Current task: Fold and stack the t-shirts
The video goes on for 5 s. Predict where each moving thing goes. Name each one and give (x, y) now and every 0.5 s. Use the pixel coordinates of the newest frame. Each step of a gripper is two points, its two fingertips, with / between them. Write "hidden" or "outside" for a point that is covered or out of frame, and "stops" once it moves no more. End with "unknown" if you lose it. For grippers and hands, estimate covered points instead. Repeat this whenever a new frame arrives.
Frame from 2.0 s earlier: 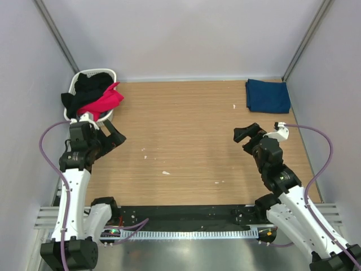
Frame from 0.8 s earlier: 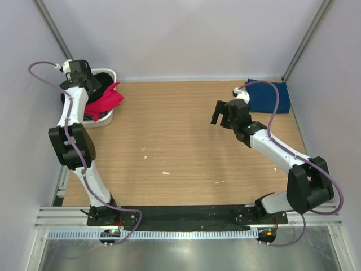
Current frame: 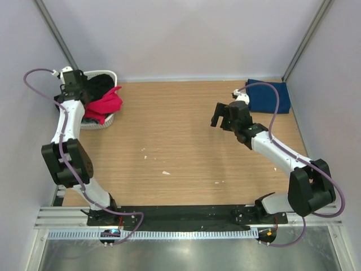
black t-shirt with blue star: (79, 96) (74, 100) (79, 103) (79, 103) (77, 102) (75, 90) (111, 85) (176, 109) (189, 125) (203, 140) (204, 141)
red t-shirt: (102, 106) (98, 112) (100, 115) (100, 115) (100, 115) (97, 116) (93, 116) stops
grey-blue t-shirt: (90, 118) (86, 134) stops
robot's left gripper: (84, 100)/(84, 100) (80, 94)/(81, 93) (79, 105)/(93, 98) (73, 102)/(86, 95) (80, 99)/(80, 99) (62, 73)/(62, 73) (101, 23)/(102, 23) (188, 108)/(188, 108) (187, 150)/(203, 156) (163, 135)/(182, 135) (178, 139)/(194, 146)
robot's right gripper: (213, 119)/(231, 122) (212, 121)/(230, 124) (213, 124)/(230, 128) (213, 125)/(230, 128) (213, 125)/(230, 128) (213, 124)/(230, 128) (225, 123)/(244, 130) (243, 117)/(263, 127) (235, 132)/(255, 140) (221, 133)/(235, 138) (223, 131)/(232, 135)

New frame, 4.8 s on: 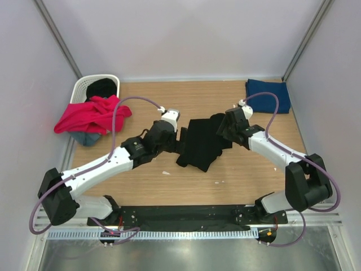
black t-shirt with blue star: (204, 141) (204, 141) (205, 141) (204, 141) (200, 141) (191, 142) (181, 144) (176, 140) (178, 129) (188, 142) (197, 154)
robot's left gripper: (168, 139)/(186, 143) (206, 141)/(218, 149) (218, 143)/(225, 147) (220, 141)/(220, 141) (198, 124)/(198, 124) (154, 151)/(154, 151) (133, 157)/(133, 157) (126, 150)/(126, 150) (101, 124)/(101, 124) (115, 157)/(117, 156) (125, 144)/(140, 139)
robot's right gripper: (220, 131)/(230, 136) (248, 120)/(257, 126) (254, 134)/(263, 140) (251, 136)/(259, 141) (235, 142)/(241, 146) (215, 143)/(223, 145) (206, 137)/(221, 140) (216, 136)/(216, 136) (246, 93)/(246, 93) (248, 153)/(248, 153) (237, 136)/(257, 141)

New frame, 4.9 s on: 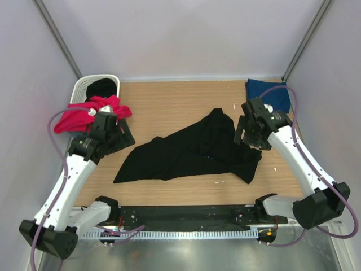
black t-shirt with blue star: (197, 154) (197, 154) (197, 154) (197, 154) (196, 149) (195, 145) stops
robot's left gripper: (119, 146)/(134, 140) (159, 136)/(174, 137) (170, 145)/(180, 146) (173, 151)/(174, 151) (160, 155)/(160, 155) (141, 160)/(157, 159) (152, 138)/(171, 138) (158, 125)/(173, 125) (157, 132)/(170, 131) (156, 134)/(169, 132) (156, 134)/(166, 133)
robot's right gripper: (239, 143)/(259, 148) (215, 133)/(229, 136) (201, 142)/(212, 146) (205, 150)/(205, 150) (200, 111)/(200, 111) (194, 87)/(194, 87) (197, 95)/(213, 99) (223, 109)/(241, 115) (222, 116)/(241, 121) stops

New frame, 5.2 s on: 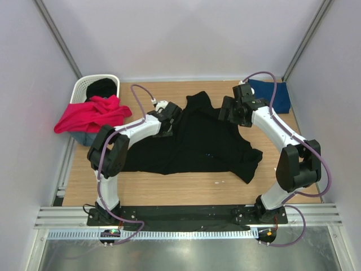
black t-shirt with blue star: (196, 143) (196, 143) (196, 143) (196, 143) (196, 143) (196, 143) (197, 146) (198, 147) (204, 146) (208, 153) (206, 158)
robot's left gripper: (157, 134)/(165, 133) (161, 135)/(165, 134) (160, 136)/(163, 136) (160, 134)/(170, 132) (163, 135)/(164, 135) (160, 133)/(161, 133) (135, 160)/(135, 160) (129, 180)/(129, 179) (119, 175)/(119, 174) (123, 171)/(123, 171) (121, 184)/(121, 184)
robot's right gripper: (221, 120)/(240, 124) (221, 121)/(240, 126) (221, 121)/(240, 126) (221, 121)/(239, 126) (220, 122)/(238, 126) (219, 122)/(238, 126) (216, 128)/(234, 133) (214, 138)/(231, 143) (229, 133)/(244, 143) (252, 144)/(265, 157) (228, 125)/(245, 136)

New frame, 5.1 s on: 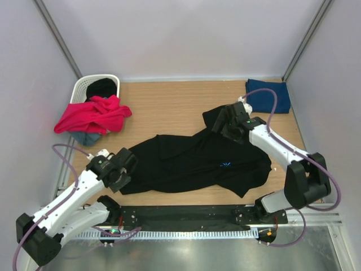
robot's left gripper: (119, 187)/(124, 183) (137, 157)/(150, 151) (167, 166)/(175, 166) (168, 166)/(173, 167) (168, 167)/(168, 167) (165, 152)/(166, 152) (152, 153)/(152, 153) (138, 157)/(138, 157) (132, 153)/(132, 153) stops
robot's right gripper: (216, 130)/(233, 138) (223, 126)/(240, 135) (229, 134)/(246, 142) (229, 136)/(247, 144) (229, 136)/(246, 145) (228, 135)/(246, 144) (228, 139)/(245, 148) (230, 105)/(247, 112) (227, 103)/(240, 108) (229, 104)/(238, 107) (232, 105)/(238, 106)

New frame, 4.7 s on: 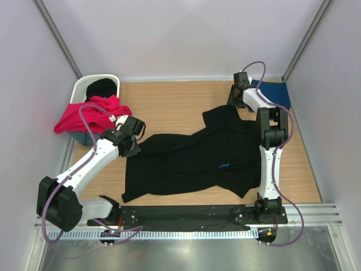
black t-shirt with blue star: (201, 158) (200, 157) (197, 151) (198, 140) (200, 126) (199, 135) (209, 159) (189, 173) (190, 150) (197, 110) (221, 93)
robot's left gripper: (131, 153)/(131, 152) (130, 152)/(130, 152) (126, 145)/(126, 145) (119, 102)/(119, 102) (107, 92)/(108, 92) (79, 98)/(79, 98) (29, 127)/(30, 128) (54, 94)/(54, 94) (131, 88)/(131, 88) (137, 65)/(137, 65) (94, 61)/(94, 61)
robot's right gripper: (230, 105)/(238, 107) (232, 105)/(236, 106) (233, 104)/(233, 104) (251, 55)/(251, 55) (292, 52)/(292, 52) (331, 71)/(331, 71) outside outside (260, 75)/(260, 75) (261, 49)/(261, 49) outside

